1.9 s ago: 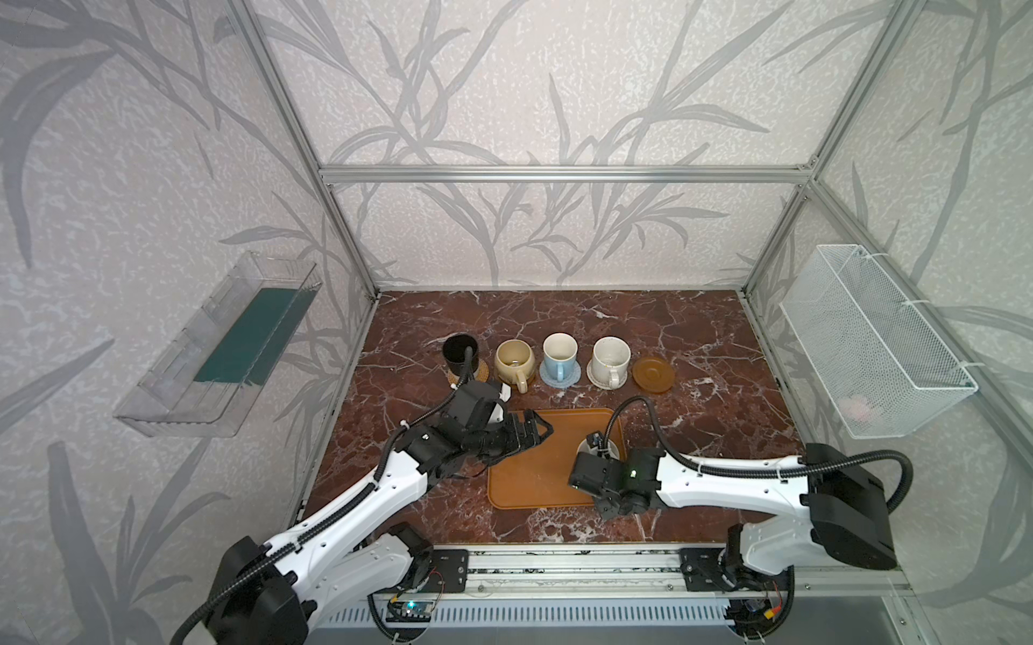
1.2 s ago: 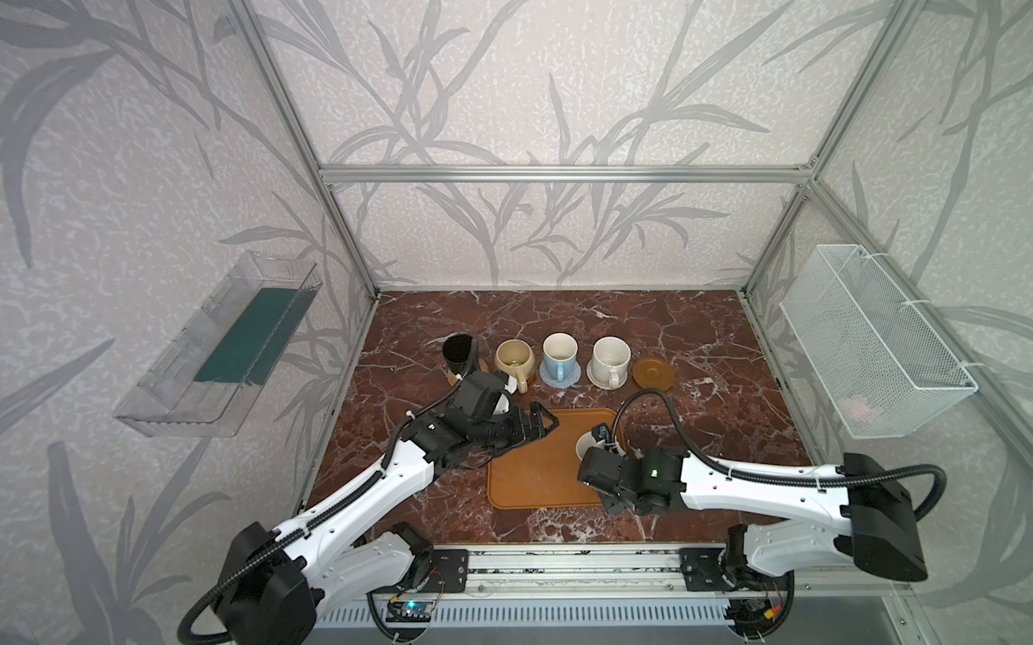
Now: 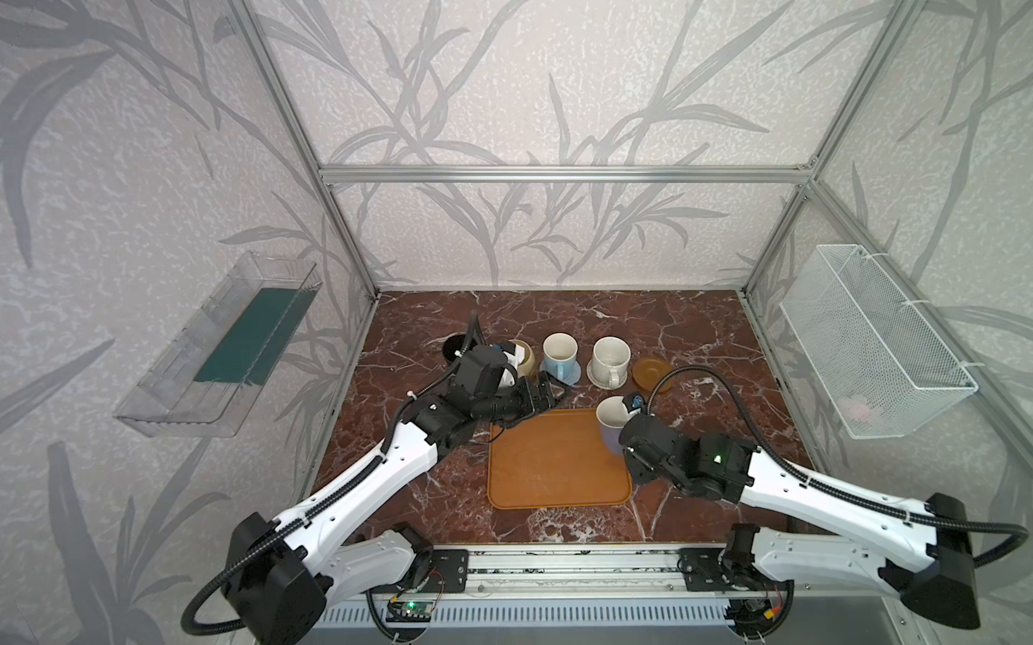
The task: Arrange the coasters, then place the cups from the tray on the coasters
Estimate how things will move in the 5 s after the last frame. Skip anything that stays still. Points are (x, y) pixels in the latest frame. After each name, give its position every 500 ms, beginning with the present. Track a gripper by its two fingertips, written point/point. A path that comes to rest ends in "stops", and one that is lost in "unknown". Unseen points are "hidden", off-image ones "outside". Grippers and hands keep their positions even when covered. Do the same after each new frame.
purple mug with white interior: (613, 424) (641, 383) (657, 365) stops
robot's left gripper: (538, 405)/(569, 390) (549, 386)/(581, 371) (556, 377)/(590, 362) (566, 375)/(599, 360) (567, 374)/(601, 360) stops
robot's right gripper: (632, 448)/(639, 445) (656, 401)/(663, 400) (672, 379)/(679, 379) (668, 381)/(674, 381) (662, 375)/(669, 375) (660, 373)/(666, 373) (660, 378)/(667, 378) (660, 387)/(666, 388) stops

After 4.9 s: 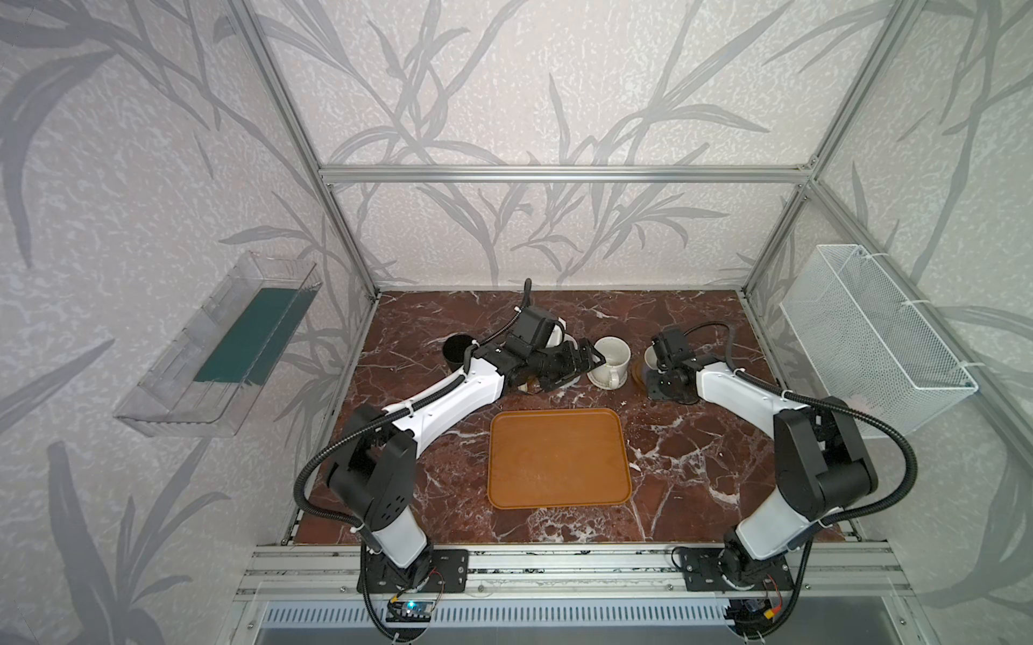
robot's left gripper: (574, 377)/(605, 361) (574, 378)/(605, 361) (572, 381)/(603, 365) (573, 380)/(604, 364) (551, 369)/(586, 359) (450, 378)/(493, 377) (408, 379)/(452, 376) (401, 381)/(443, 376) stops
robot's right gripper: (658, 390)/(666, 390) (659, 388)/(666, 388) (657, 387)/(666, 387) (656, 391)/(668, 391) (661, 375)/(685, 376) (675, 391)/(719, 395) (682, 385)/(725, 389) (679, 376)/(720, 379) (677, 373)/(719, 376) (667, 379)/(707, 378) (667, 378)/(706, 377)

